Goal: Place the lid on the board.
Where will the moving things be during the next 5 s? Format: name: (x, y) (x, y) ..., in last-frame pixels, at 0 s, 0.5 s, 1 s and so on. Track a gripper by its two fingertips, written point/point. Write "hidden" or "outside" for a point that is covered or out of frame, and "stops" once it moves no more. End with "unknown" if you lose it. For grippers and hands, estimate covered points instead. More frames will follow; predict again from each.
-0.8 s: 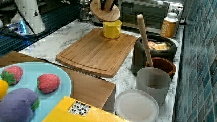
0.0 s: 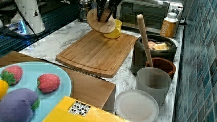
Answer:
round wooden lid with peg handle: (101, 20) (92, 32) (82, 44) (84, 49) (89, 50) (89, 52) (89, 54) stops
black robot gripper: (99, 21)/(106, 22) (89, 32)/(97, 33) (79, 44)/(87, 45) (80, 47)/(89, 48) (83, 45)/(94, 46) (78, 43)/(95, 45) (74, 41)/(95, 44) stops

